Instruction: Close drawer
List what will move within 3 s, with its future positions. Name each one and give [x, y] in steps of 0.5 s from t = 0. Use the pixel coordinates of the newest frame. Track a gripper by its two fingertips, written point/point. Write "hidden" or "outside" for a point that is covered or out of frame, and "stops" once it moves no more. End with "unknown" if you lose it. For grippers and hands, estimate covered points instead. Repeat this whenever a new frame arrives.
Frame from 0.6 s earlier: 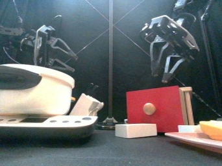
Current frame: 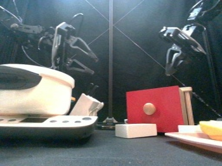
red drawer with wooden knob: [156, 109] [156, 109] [156, 109] [156, 109] [159, 109] [161, 110] [163, 110]
left gripper: [97, 61]/[93, 73] [115, 71]/[111, 81] [132, 82]/[129, 89] [149, 93]/[147, 97] [151, 94]/[149, 98] [154, 95]/[152, 98] [156, 96]/[154, 99]
right gripper: [168, 75]/[171, 74] [168, 81]/[172, 81] [169, 88]/[173, 88] [170, 94]/[174, 95] stops

